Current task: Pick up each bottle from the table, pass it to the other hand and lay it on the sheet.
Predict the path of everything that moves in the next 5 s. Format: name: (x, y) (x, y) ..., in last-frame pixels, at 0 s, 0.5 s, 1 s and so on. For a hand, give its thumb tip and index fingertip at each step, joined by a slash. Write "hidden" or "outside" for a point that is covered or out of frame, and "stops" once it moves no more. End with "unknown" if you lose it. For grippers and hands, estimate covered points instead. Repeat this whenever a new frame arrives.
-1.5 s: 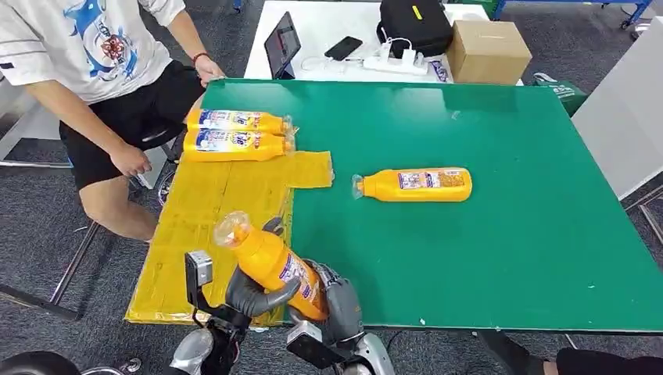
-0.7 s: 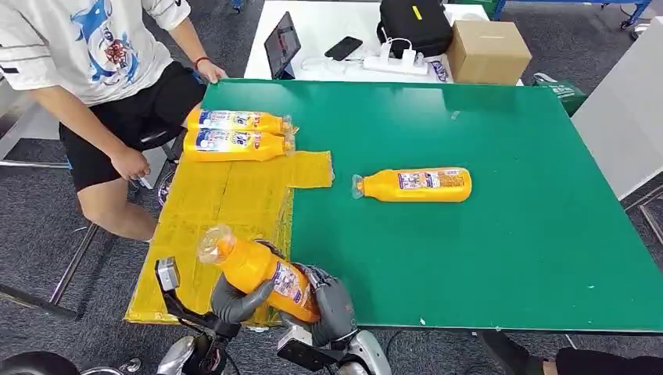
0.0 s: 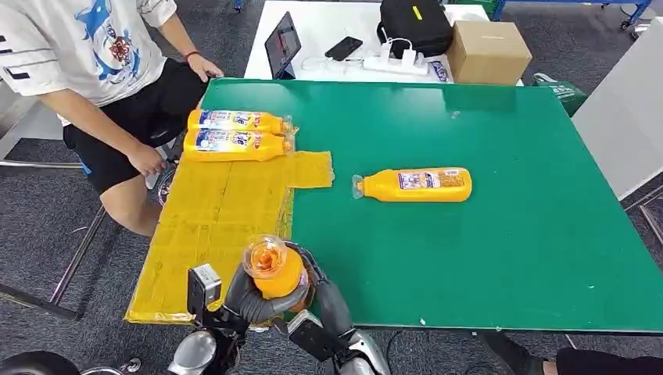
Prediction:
orange Tide bottle: (279, 274) (217, 231) (156, 188) (168, 200) (198, 225) (204, 230) (208, 231) (214, 232) (220, 234) (223, 231) (223, 226)
orange Tide bottle: (414, 185) (414, 185) (414, 185) (418, 216) (422, 254) stops
left robot hand: (306, 289)/(290, 246) (249, 236)/(219, 200) (193, 183)/(149, 154) (199, 204)/(174, 174) (221, 244)/(224, 209) (224, 252)/(234, 216) (219, 244)/(217, 206) (212, 230)/(189, 189) (205, 217)/(161, 172) (206, 212)/(152, 166) (214, 212)/(155, 169)
right robot hand: (279, 322)/(302, 252) (349, 285)/(377, 218) (419, 248)/(452, 184) (412, 235)/(470, 173) (385, 229)/(473, 168) (376, 227)/(467, 167) (364, 234)/(444, 172) (347, 246)/(411, 181) (330, 258)/(378, 190) (344, 265)/(379, 197) (378, 267)/(404, 203)
human hand on the left: (165, 164)/(160, 173) (258, 170)/(253, 183) (352, 176)/(346, 194) (368, 204)/(364, 226) (364, 237)/(364, 264) (249, 88)/(257, 103) (177, 13)/(190, 21) (154, 17)/(169, 24) (130, 21)/(148, 28) (134, 55)/(146, 65) (158, 108)/(156, 126)

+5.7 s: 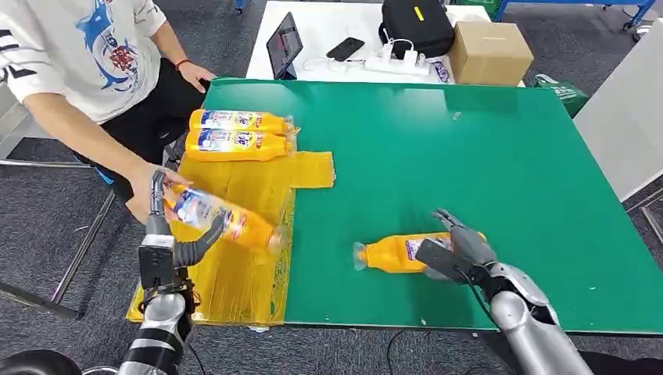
orange Tide bottle: (224, 219) (228, 187) (230, 174) stops
orange Tide bottle: (423, 254) (426, 251) (430, 242) (427, 233) (428, 196) (433, 160) (410, 186) (360, 216) (280, 260) (275, 265) (270, 266)
left robot hand: (224, 213)/(160, 172) (227, 216)/(168, 172) (235, 217)/(183, 169) (243, 218)/(192, 169) (254, 225)/(207, 178) (274, 241)/(242, 188) (285, 255)/(268, 190) (286, 263)/(268, 193) (285, 269)/(268, 197) (295, 279)/(283, 214) (287, 279)/(287, 225)
right robot hand: (426, 270)/(438, 211) (438, 271)/(446, 213) (455, 273)/(455, 220) (453, 268)/(455, 223) (436, 237)/(465, 194) (425, 213)/(479, 169) (403, 237)/(451, 197) (360, 267)/(395, 223) (293, 310)/(312, 260) (289, 310)/(306, 260) (286, 312)/(302, 260)
human hand on the left: (191, 183)/(171, 210) (181, 160)/(175, 176) (163, 167)/(162, 178) (156, 180)/(154, 191) (161, 181)/(156, 192) (162, 180)/(157, 191) (160, 180)/(155, 190) (159, 180)/(153, 190) (159, 180)/(153, 191) (161, 181)/(155, 192) (154, 181)/(149, 191)
human hand on the right: (203, 92)/(215, 82) (203, 93)/(215, 83) (203, 93)/(215, 83) (202, 94)/(215, 84) (202, 94)/(215, 84) (204, 92)/(217, 81) (204, 91)/(217, 81) (204, 90)/(217, 81) (203, 88)/(217, 80) (204, 89)/(217, 81) (189, 82)/(208, 81)

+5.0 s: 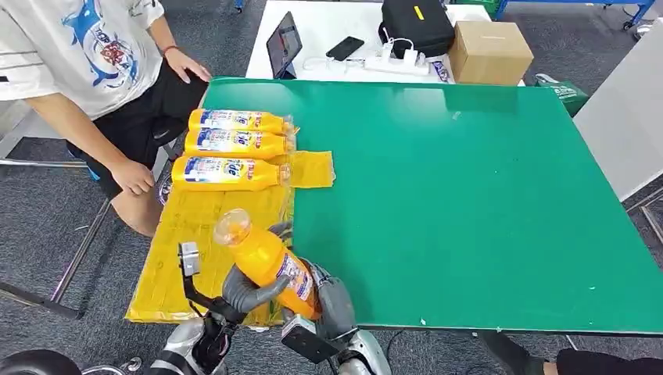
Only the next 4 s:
orange Tide bottle: (270, 266) (261, 266) (256, 261) (239, 242) (195, 219) (197, 236) (198, 241) (206, 239) (214, 243)
left robot hand: (287, 279)/(287, 225) (274, 277)/(270, 234) (272, 270)/(263, 229) (264, 249)/(241, 212) (221, 229)/(193, 207) (212, 259)/(224, 216) (210, 263)/(223, 222) (219, 264)/(229, 218) (234, 269)/(231, 216)
right robot hand: (286, 312)/(302, 260) (278, 311)/(294, 258) (280, 304)/(299, 249) (308, 286)/(329, 222) (387, 250)/(421, 188) (395, 226)/(476, 176) (356, 236)/(427, 179) (342, 246)/(405, 189) (336, 250)/(395, 193)
human hand on the left: (154, 181)/(149, 191) (154, 181)/(149, 191) (151, 182)/(145, 192) (149, 182)/(143, 191) (147, 182)/(141, 191) (147, 183)/(141, 192) (168, 155)/(162, 164) (257, 52)/(260, 65) (287, 63)/(294, 75)
human hand on the right: (189, 82)/(208, 81) (151, 17)/(159, 8) (133, 22)/(136, 23) (105, 40)/(108, 66) (101, 41)/(102, 69) (98, 43)/(99, 69) (218, 30)/(225, 41) (271, 36)/(282, 28) (267, 49)/(278, 36)

